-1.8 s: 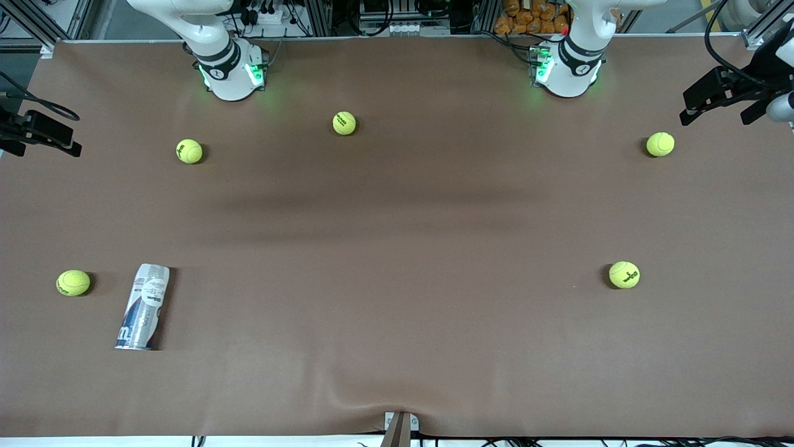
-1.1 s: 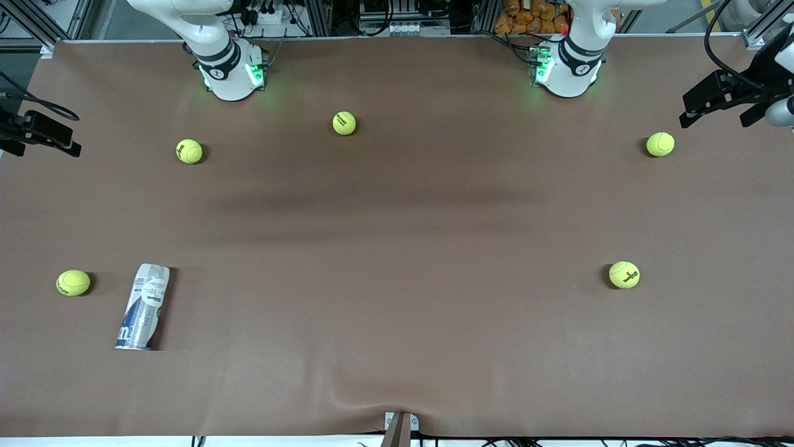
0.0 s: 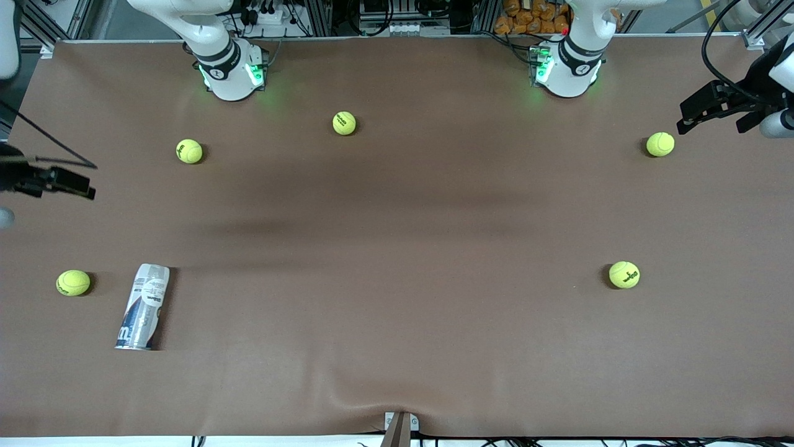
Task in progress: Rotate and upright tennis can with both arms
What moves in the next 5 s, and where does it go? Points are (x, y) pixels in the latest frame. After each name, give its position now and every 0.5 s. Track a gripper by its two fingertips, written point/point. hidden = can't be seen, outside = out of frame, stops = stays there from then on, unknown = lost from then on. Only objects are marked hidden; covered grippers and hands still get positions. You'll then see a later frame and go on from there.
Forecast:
tennis ball can: (143, 307) (143, 307) (143, 307) (142, 307) (140, 307) (147, 313) (169, 328) (242, 326) (354, 283) (416, 236) (421, 242)
robot's right gripper: (43, 193)/(91, 195) (79, 256)/(121, 258) (103, 299)/(141, 298) (119, 305)/(154, 303) (124, 303)/(158, 301) (127, 304)/(156, 302) (136, 328)/(166, 322) (214, 337)/(241, 317) (348, 291)/(359, 263) (411, 245)/(410, 218) (416, 260)/(415, 235)

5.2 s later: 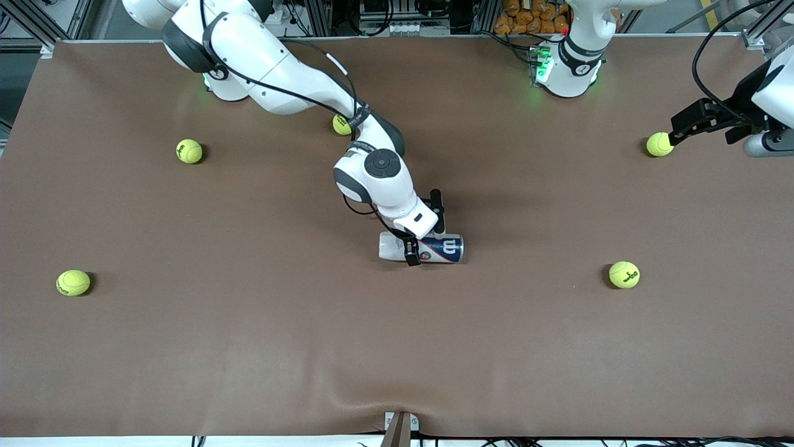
tennis ball can: (422, 248) (422, 253) (421, 235) (419, 216) (418, 200) stops
robot's left gripper: (672, 141)/(725, 139) (673, 141)/(725, 139) (674, 142)/(726, 139) (674, 142)/(726, 140) (670, 146)/(722, 143) (605, 188)/(650, 191) (529, 235)/(562, 236) (473, 243)/(498, 238) (457, 228)/(478, 221) (455, 215)/(471, 209) (454, 210)/(467, 207)
robot's right gripper: (417, 263)/(415, 238) (419, 269)/(416, 241) (426, 246)/(422, 217) (419, 249)/(417, 219) (401, 258)/(408, 227) (351, 286)/(373, 257) (268, 309)/(305, 286) (168, 298)/(216, 282) (126, 266)/(176, 256) (60, 223)/(113, 221) (7, 170)/(61, 172)

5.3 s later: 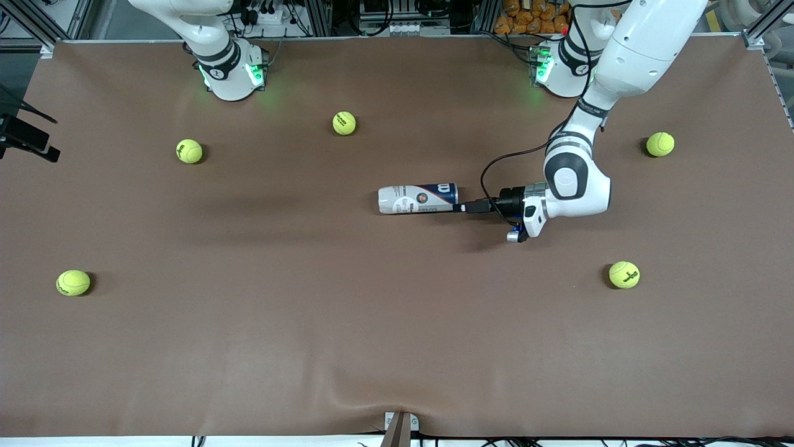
tennis ball can: (418, 200) (418, 200) (418, 201) (419, 208) (418, 228) (401, 226) (396, 217) (400, 209) stops
robot's left gripper: (453, 209)/(464, 206) (447, 207)/(456, 204) (439, 207)/(445, 204) (434, 219)/(435, 219) (435, 244)/(436, 243) (405, 237)/(407, 236) (392, 223)/(394, 222) (390, 211)/(392, 211) (389, 208)/(392, 208) (385, 208)/(390, 207) (373, 210)/(404, 205)
robot's right gripper: (5, 155)/(56, 157) (24, 152)/(74, 157) (17, 150)/(68, 153) (10, 148)/(63, 149) (13, 150)/(65, 151) (15, 148)/(67, 149) (20, 144)/(72, 145) (19, 143)/(71, 144) (17, 143)/(69, 144) (17, 143)/(69, 144) (13, 138)/(66, 141)

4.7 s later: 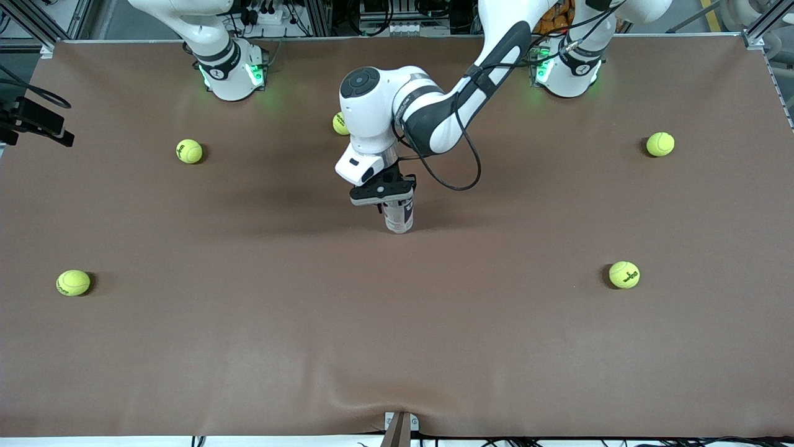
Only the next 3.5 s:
robot's left gripper: (380, 209)/(398, 207) (378, 209)/(417, 201) (421, 207)/(464, 195) (541, 214)/(590, 203) (609, 190)/(663, 185) (640, 179)/(694, 173) (674, 163)/(728, 159) (677, 130)/(731, 126)

